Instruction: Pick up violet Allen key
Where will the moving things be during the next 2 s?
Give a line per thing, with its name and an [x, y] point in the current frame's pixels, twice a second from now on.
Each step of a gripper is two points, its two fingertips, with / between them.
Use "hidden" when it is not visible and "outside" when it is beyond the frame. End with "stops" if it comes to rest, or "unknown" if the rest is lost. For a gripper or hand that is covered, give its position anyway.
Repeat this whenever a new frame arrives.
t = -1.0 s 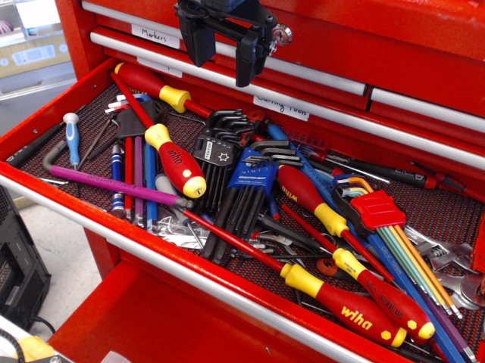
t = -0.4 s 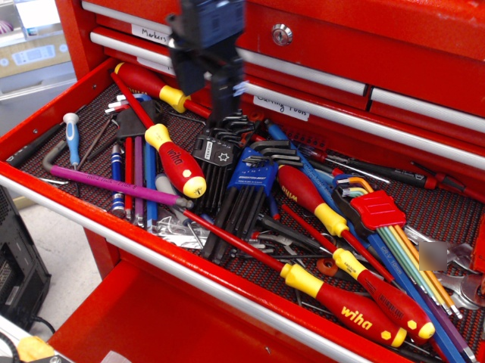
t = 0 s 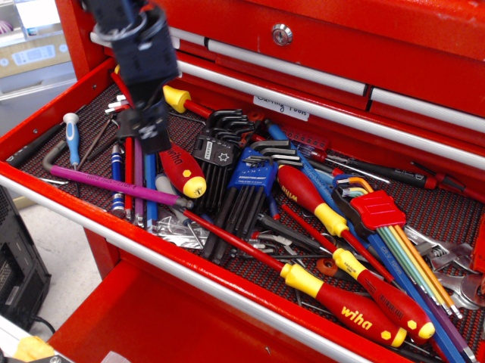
black robot gripper: [152, 119]/[156, 153] [128, 145]/[116, 181] [121, 171]/[109, 209] [120, 177]/[112, 203] [120, 183]/[115, 198]

